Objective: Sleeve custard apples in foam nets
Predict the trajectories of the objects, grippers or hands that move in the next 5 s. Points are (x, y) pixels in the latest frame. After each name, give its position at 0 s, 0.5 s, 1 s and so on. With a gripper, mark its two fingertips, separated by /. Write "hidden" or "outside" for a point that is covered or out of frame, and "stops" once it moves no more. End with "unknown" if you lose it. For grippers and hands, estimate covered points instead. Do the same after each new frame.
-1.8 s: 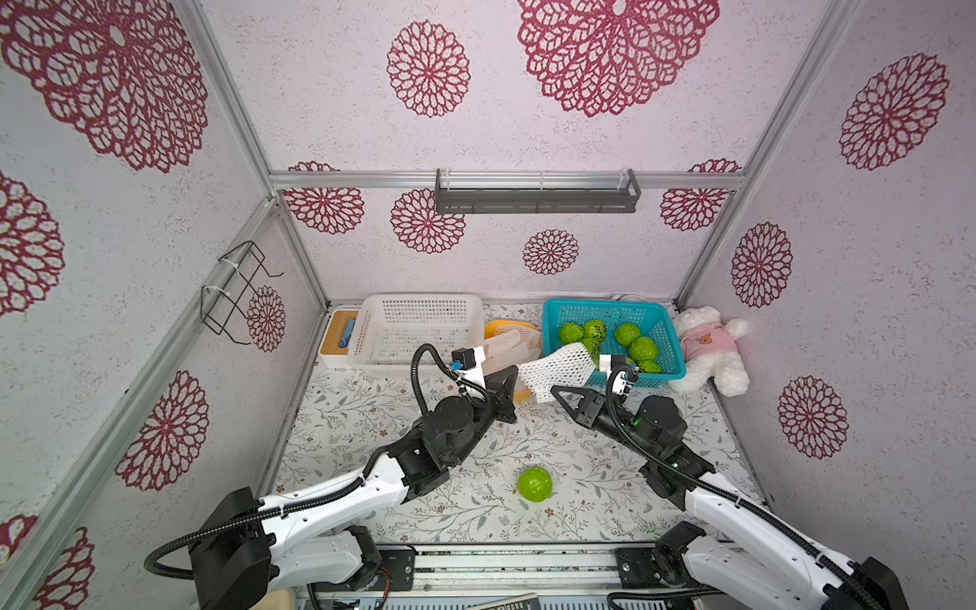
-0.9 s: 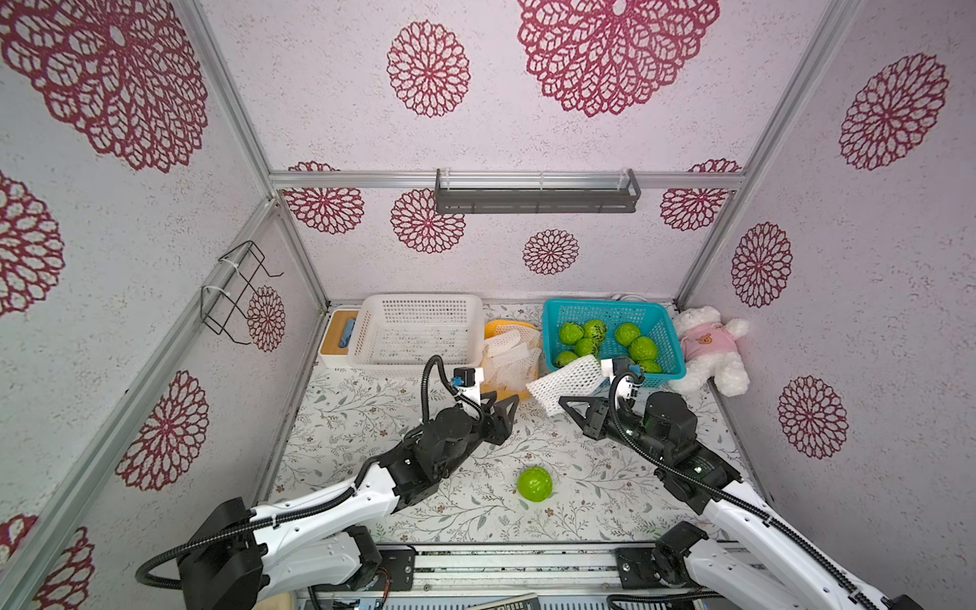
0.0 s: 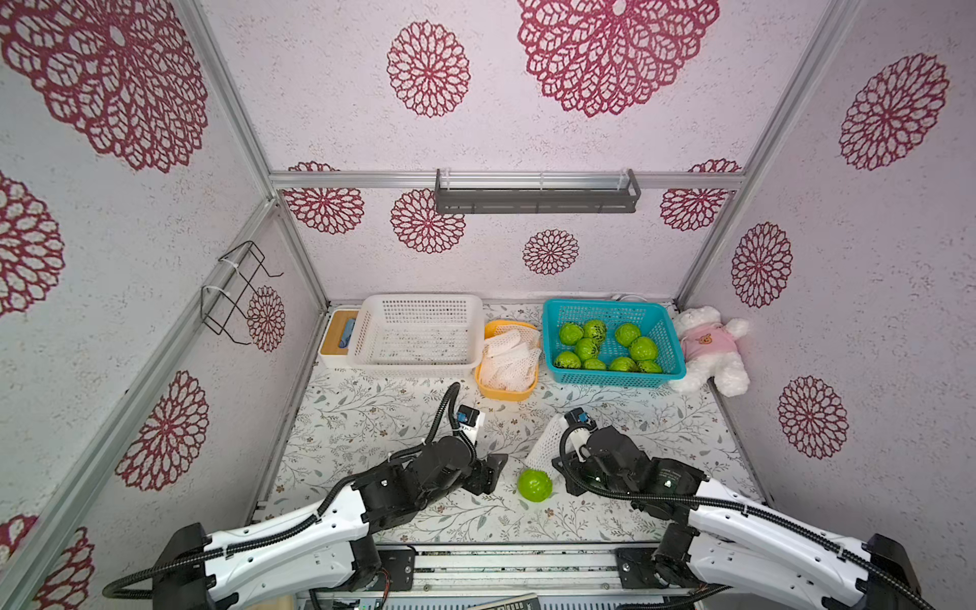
green custard apple: (534, 483) (535, 485) (535, 487) (535, 488) (533, 490) (530, 491) (526, 491) (521, 491) (518, 491) stops
white foam net: (552, 447) (551, 452) (550, 455) (547, 457) (546, 460) (544, 464) (539, 468) (535, 471) (531, 472) stops
robot's left gripper: (477, 446)/(507, 458) (503, 453)/(532, 468) (521, 461)/(545, 477) (522, 473)/(538, 484) (517, 479)/(531, 488) (516, 483)/(528, 490) (514, 481)/(519, 483) (496, 485)/(504, 488) (490, 480)/(506, 486) (496, 480)/(509, 484) (499, 484)/(505, 485)
robot's right gripper: (553, 463)/(555, 462) (548, 472)/(553, 470) (545, 475)/(551, 472) (542, 476)/(549, 471) (541, 480)/(549, 475) (539, 484)/(547, 479) (529, 486)/(541, 479) (524, 492)/(538, 481) stops

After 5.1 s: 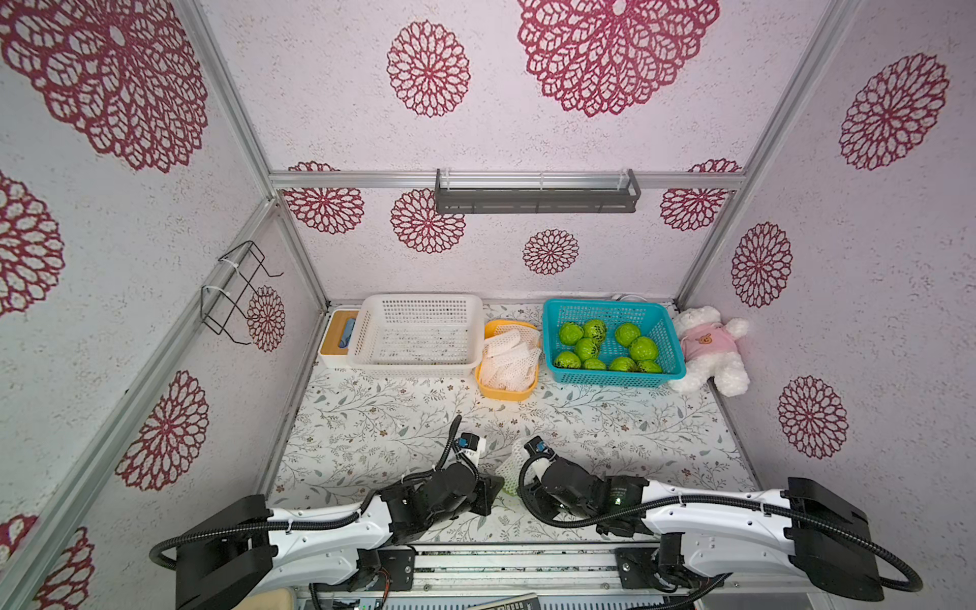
white foam net: (525, 471) (523, 470) (519, 468) (506, 465) (506, 464) (515, 471) (513, 469) (507, 470) (501, 473) (500, 473) (488, 495)
robot's left gripper: (498, 481)/(503, 482) (491, 474)/(501, 475) (497, 476)/(498, 476) (491, 471)/(492, 471) (492, 474)/(493, 474) (506, 454)/(506, 454) (506, 454)/(511, 454) (479, 453)/(497, 452) stops
robot's right gripper: (518, 493)/(533, 482) (517, 492)/(534, 479) (513, 490)/(530, 477) (509, 487)/(532, 468) (528, 467)/(547, 458) (520, 468)/(538, 460) (516, 464)/(533, 455) (526, 461)/(547, 455) (528, 453)/(548, 446) (510, 466)/(527, 448) (504, 464)/(523, 447)

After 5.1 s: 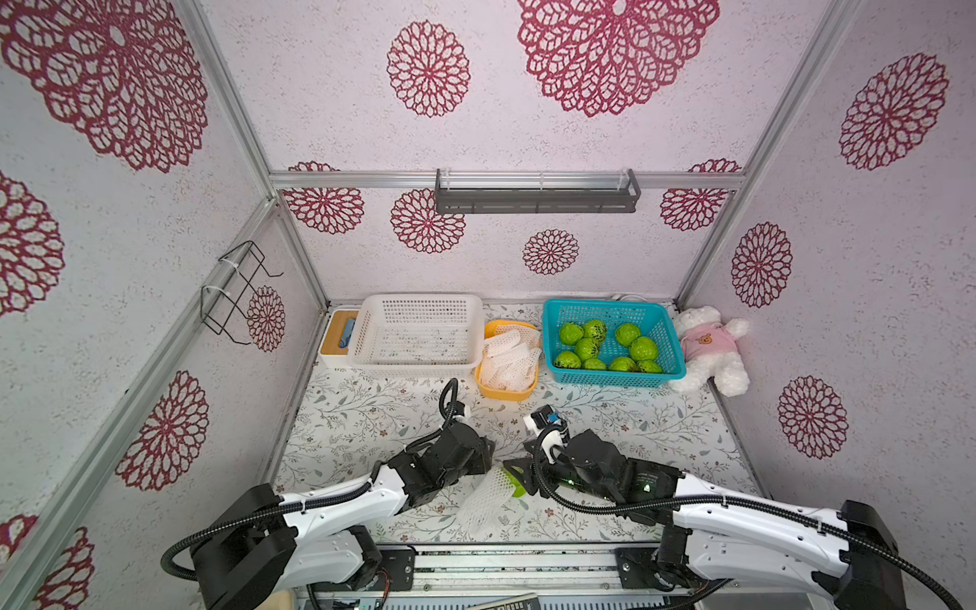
white foam net: (485, 500) (468, 514) (468, 514) (468, 514) (467, 509) (460, 486) (491, 437) (511, 419) (518, 417) (518, 419) (515, 424)
robot's left gripper: (475, 447)/(493, 445) (446, 427)/(469, 420) (403, 446)/(437, 430) (401, 459)/(433, 443) (399, 460)/(432, 443) (398, 451)/(433, 437) (431, 437)/(464, 439) (481, 433)/(510, 442) (500, 429)/(512, 433) (496, 422)/(514, 429) (502, 423)/(509, 426)
robot's right gripper: (505, 463)/(524, 446) (508, 471)/(527, 453) (493, 499)/(502, 471) (483, 521)/(476, 493) (475, 510)/(472, 502) (471, 488)/(471, 487) (510, 438)/(510, 438) (518, 435)/(519, 434) stops

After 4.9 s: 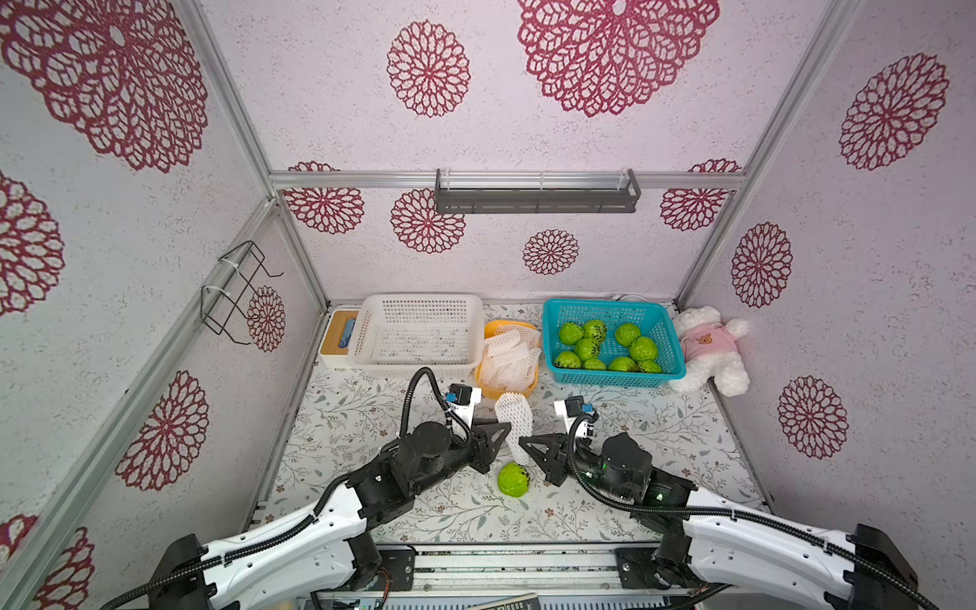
white foam net: (515, 424) (511, 422) (512, 431) (512, 439) (511, 446) (509, 453) (511, 456) (511, 456) (513, 457) stops
robot's left gripper: (501, 422)/(510, 426) (502, 424)/(503, 425) (496, 433)/(497, 433) (503, 436)/(505, 437) (500, 447)/(501, 448) (498, 450)/(499, 451) (501, 453)/(502, 453) (500, 454)/(501, 454) (505, 456)/(506, 456) (504, 456)/(506, 457) (492, 458)/(512, 468)
robot's right gripper: (520, 441)/(521, 440) (516, 443)/(524, 437) (520, 444)/(533, 436) (525, 455)/(539, 447) (526, 458)/(540, 450) (525, 473)/(536, 463) (519, 476)/(527, 468) (524, 472)/(524, 471) (518, 484)/(526, 474) (523, 480)/(523, 480) (523, 485)/(524, 485)

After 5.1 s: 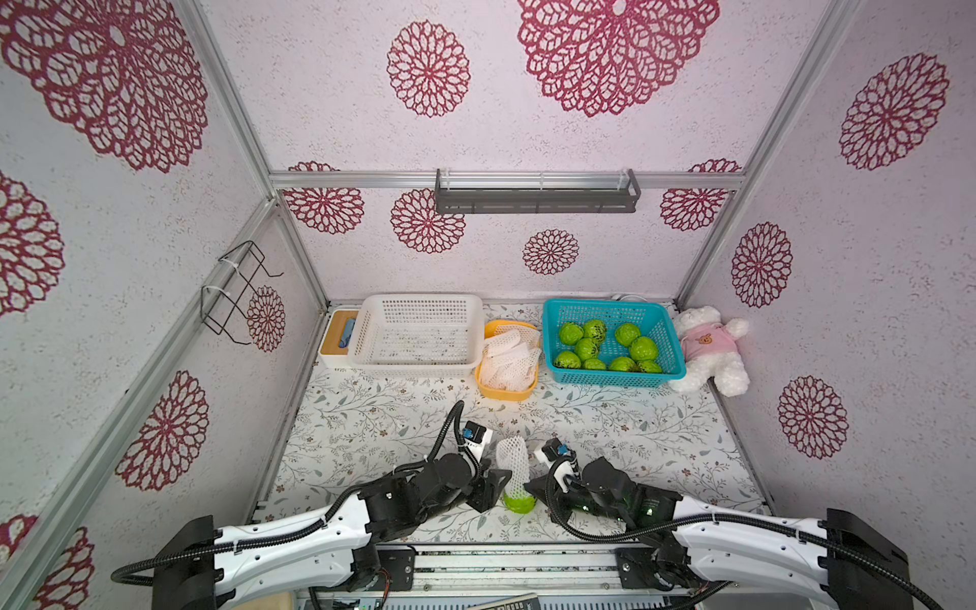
green custard apple: (520, 497) (520, 497) (523, 496) (525, 495) (527, 493) (529, 493) (532, 493) (536, 492) (539, 492) stops
white foam net: (512, 465) (514, 464) (518, 464) (523, 465) (527, 464) (529, 463) (528, 466) (528, 468) (533, 467) stops
robot's left gripper: (491, 464)/(511, 475) (497, 476)/(517, 487) (493, 479)/(513, 489) (510, 489)/(521, 494) (515, 489)/(516, 490) (517, 488)/(518, 489) (518, 491)/(519, 491) (520, 492)/(521, 493) (526, 491)/(526, 492) stops
robot's right gripper: (525, 488)/(526, 487) (527, 488)/(528, 487) (527, 488)/(528, 487) (527, 488)/(528, 487) (531, 487)/(532, 486) (537, 487)/(539, 484) (536, 492)/(543, 483) (541, 486)/(556, 470) (540, 480)/(557, 472) (546, 476)/(562, 469) (555, 462)/(570, 462)

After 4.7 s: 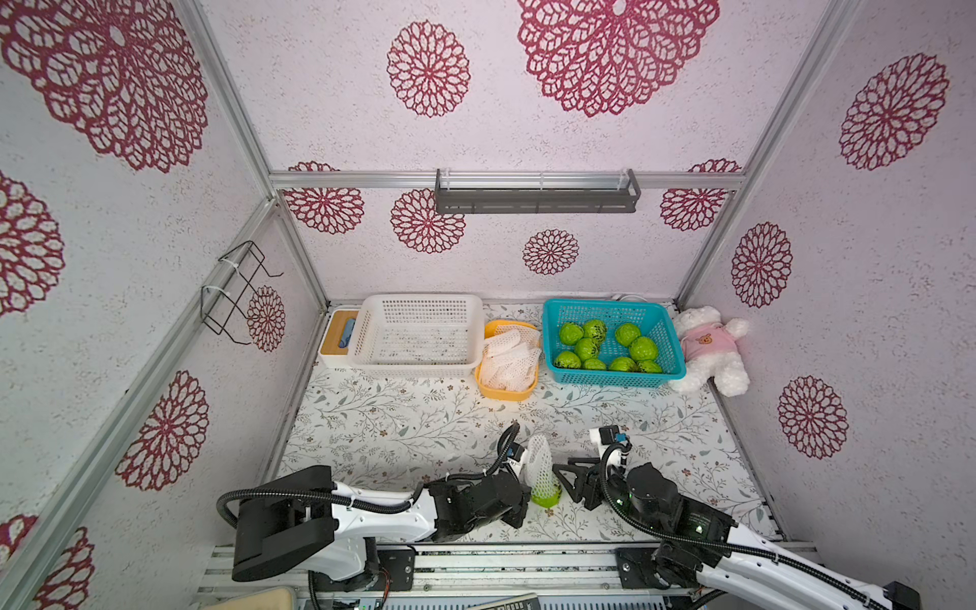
green custard apple: (544, 491) (546, 493) (548, 494) (551, 496) (559, 497) (567, 499) (570, 501) (570, 501) (569, 500) (537, 468) (515, 444)
white foam net: (538, 467) (540, 468) (542, 469) (545, 470) (558, 470) (570, 476) (574, 482) (572, 483) (570, 482) (538, 454) (513, 431)
robot's left gripper: (529, 492)/(529, 492) (529, 492)/(530, 492) (531, 492)/(532, 493) (533, 492)/(534, 493) (539, 492)/(540, 493) (551, 499)/(552, 500) (551, 505)/(552, 506) (551, 510)/(552, 511) (550, 508)/(551, 509) (516, 474)/(517, 474) (491, 444)/(492, 445)
robot's right gripper: (553, 469)/(567, 463) (550, 469)/(565, 469) (547, 475)/(559, 476) (555, 475)/(556, 475) (567, 475)/(568, 475) (579, 483)/(580, 483) (582, 486)/(582, 486) (580, 489)/(580, 489) (576, 490)/(576, 490) (549, 463)/(550, 463) (525, 433)/(525, 433)

